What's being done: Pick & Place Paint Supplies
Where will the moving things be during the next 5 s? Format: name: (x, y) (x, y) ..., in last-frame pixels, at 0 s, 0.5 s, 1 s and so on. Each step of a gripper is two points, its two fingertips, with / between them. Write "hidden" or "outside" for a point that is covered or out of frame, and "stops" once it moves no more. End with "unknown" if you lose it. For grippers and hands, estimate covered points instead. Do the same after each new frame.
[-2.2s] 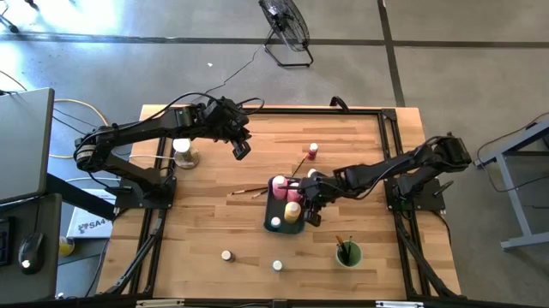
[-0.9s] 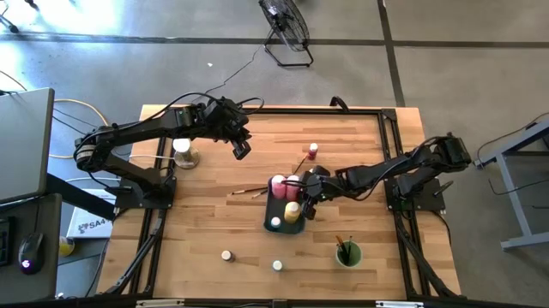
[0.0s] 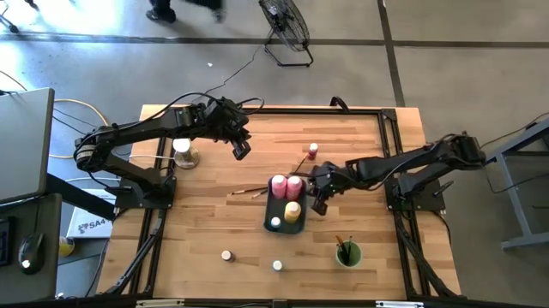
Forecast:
large yellow paint bottle: (292, 212) (292, 212) (292, 212) (292, 212) (291, 211) (287, 207) (284, 201) stops
robot's right gripper: (307, 194)/(307, 194) (311, 213)/(311, 213) (303, 220)/(303, 220) (298, 226)/(298, 226) (292, 223)/(292, 223) (290, 217)/(290, 217) (288, 208)/(288, 208) (288, 204)/(288, 204) (289, 212)/(289, 212) (306, 195)/(306, 195) (321, 177)/(321, 177)

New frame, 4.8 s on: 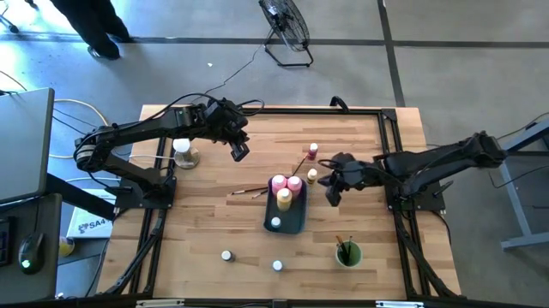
robot's right gripper: (318, 181)/(318, 181) (322, 172)/(322, 172) (321, 170)/(321, 170) (320, 168)/(320, 168) (321, 164)/(321, 164) (320, 168)/(320, 168) (318, 171)/(319, 169) (315, 176)/(318, 167) (312, 177)/(316, 166) stops

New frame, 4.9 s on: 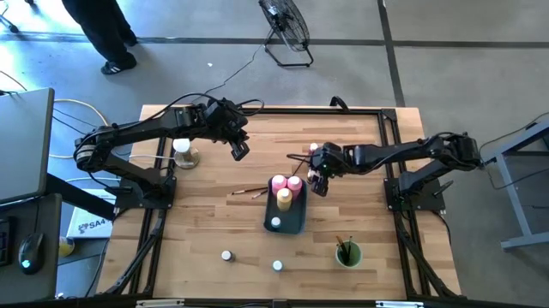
small gold paint bottle: (311, 177) (311, 177) (311, 177) (311, 177) (311, 177) (311, 177) (311, 177) (312, 176) (315, 164) (316, 170) (311, 184)
robot's right gripper: (308, 178)/(312, 167) (308, 178)/(312, 167) (309, 178)/(312, 167) (309, 178)/(312, 167) (309, 178)/(312, 167) (309, 176)/(312, 168) (309, 175)/(311, 169) (310, 175)/(312, 169) (315, 163)/(318, 158) (318, 166)/(320, 160) (317, 182)/(319, 176)

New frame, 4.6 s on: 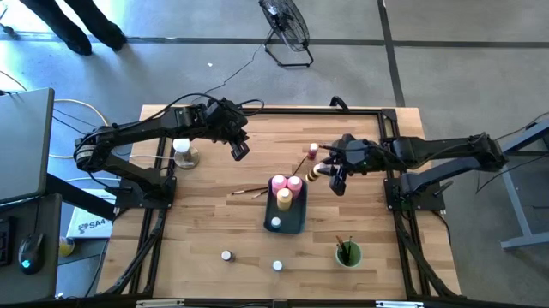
small gold paint bottle: (317, 172) (309, 187) (302, 201) (299, 202) (297, 202) stops
robot's right gripper: (318, 169)/(320, 164) (315, 186)/(317, 180) (303, 198)/(305, 192) (295, 204)/(297, 198) (295, 199)/(297, 193) (297, 198)/(300, 192) (297, 200)/(300, 193) (296, 200)/(298, 192) (301, 189)/(304, 181) (308, 175)/(310, 167) (307, 168)/(310, 160)

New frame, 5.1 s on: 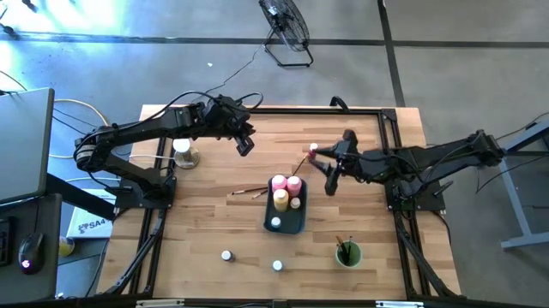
robot's right gripper: (309, 160)/(312, 152) (308, 139)/(312, 132) (316, 113)/(319, 106) (317, 130)/(321, 125) (316, 147)/(317, 139) (316, 144)/(316, 136) (313, 150)/(314, 138) (310, 149)/(312, 138) (309, 152)/(312, 141) stops

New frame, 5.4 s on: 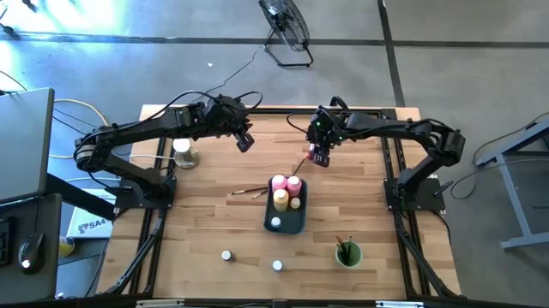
small red paint bottle: (312, 151) (318, 145) (325, 138) (325, 147) (315, 181) (301, 208) (294, 209) (294, 200) hidden hidden hidden
robot's right gripper: (311, 150)/(313, 145) (314, 148)/(315, 143) (323, 133)/(326, 127) (327, 144)/(329, 138) (323, 174)/(326, 169) (303, 205)/(306, 199) (296, 208)/(299, 202) (294, 200)/(297, 194) (295, 208)/(297, 202) (291, 214)/(293, 207) (289, 214)/(292, 207)

